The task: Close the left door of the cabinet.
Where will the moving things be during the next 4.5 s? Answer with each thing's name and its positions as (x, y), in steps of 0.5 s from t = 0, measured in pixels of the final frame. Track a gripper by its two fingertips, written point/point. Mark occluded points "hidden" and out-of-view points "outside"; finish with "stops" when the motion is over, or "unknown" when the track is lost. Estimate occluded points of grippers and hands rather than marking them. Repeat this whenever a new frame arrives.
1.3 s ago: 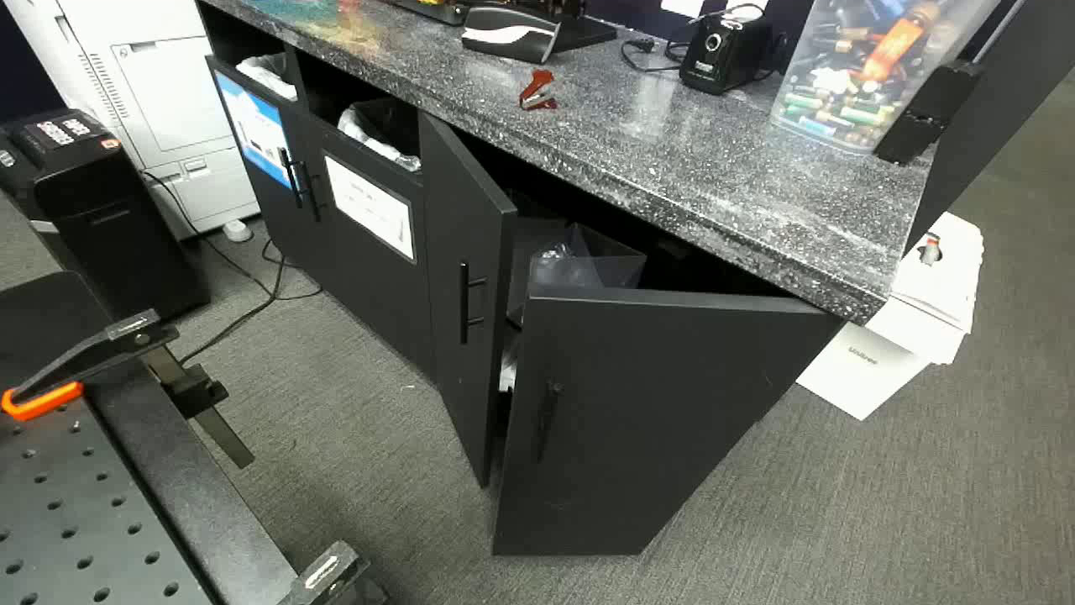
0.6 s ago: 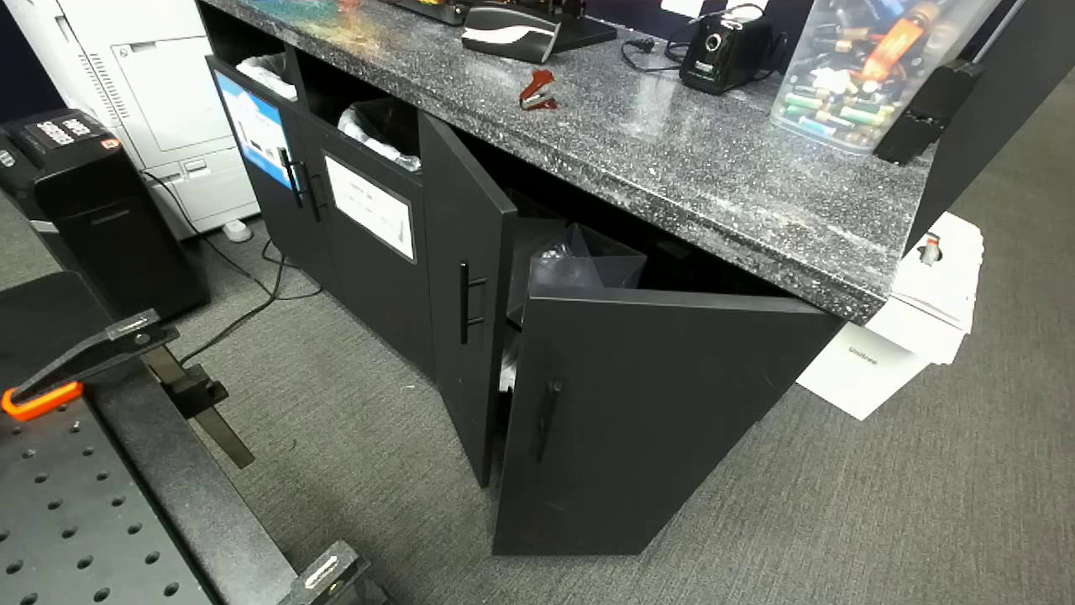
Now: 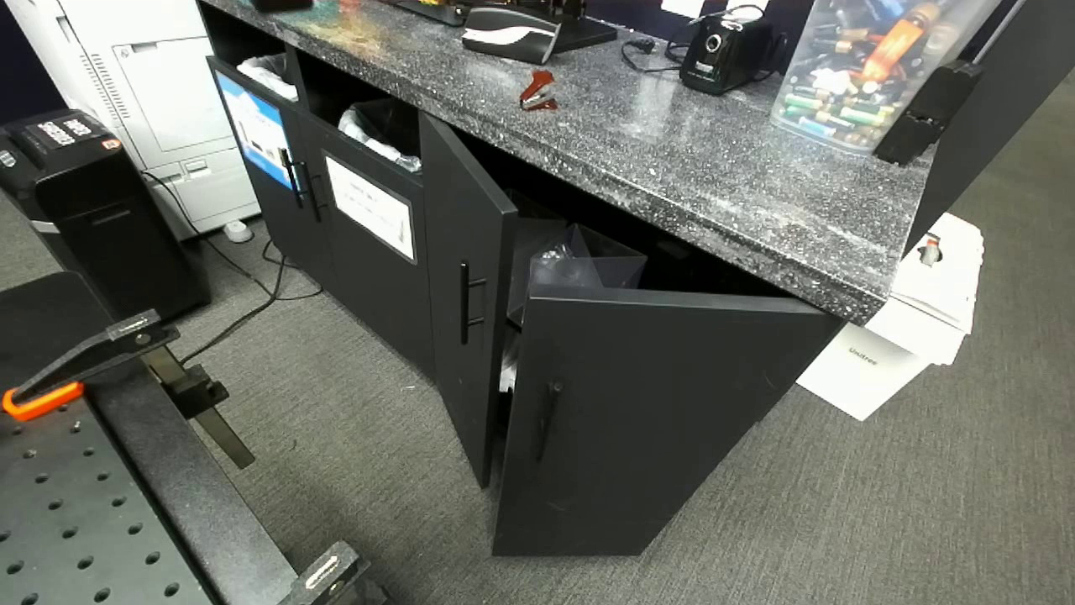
black cabinet door with bar handle: (464, 294) (464, 294) (464, 294) (464, 294) (464, 294) (468, 293) (478, 291) (484, 289) (489, 286) (494, 284)
gripper: outside (363, 194)/(328, 138) (417, 294)/(392, 249) (430, 316)/(407, 276) (459, 308)/(438, 270) (476, 300)/(466, 283) (496, 299)/(492, 294) (545, 282)/(542, 277) (546, 286)/(538, 275) (518, 221)/(485, 200)

